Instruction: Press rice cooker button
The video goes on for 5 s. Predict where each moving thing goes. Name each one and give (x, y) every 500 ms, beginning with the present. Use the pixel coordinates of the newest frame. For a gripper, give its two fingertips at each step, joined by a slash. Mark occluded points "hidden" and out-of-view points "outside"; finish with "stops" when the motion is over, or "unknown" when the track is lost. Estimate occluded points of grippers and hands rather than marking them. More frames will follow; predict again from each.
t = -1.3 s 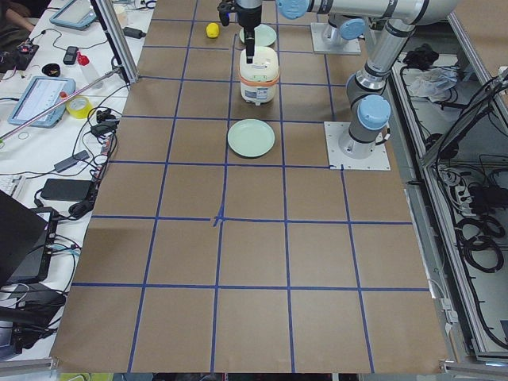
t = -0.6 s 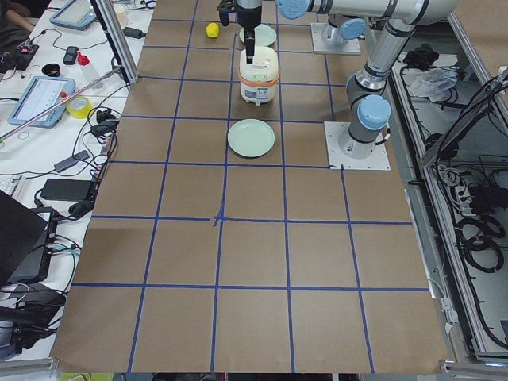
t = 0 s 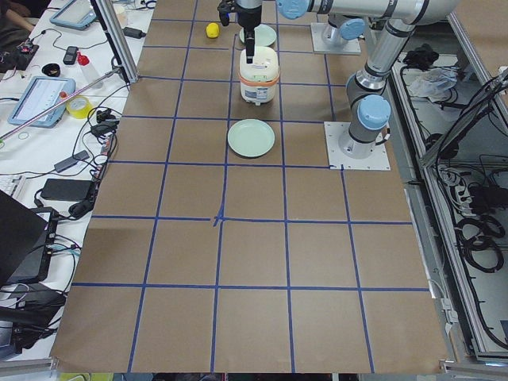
right gripper: outside outside outside outside (259, 46)/(259, 45) (258, 49)/(258, 47) (257, 51)/(257, 49) (257, 51)/(257, 50) (257, 49)/(257, 48) (257, 32)/(257, 31) (256, 23)/(256, 21)

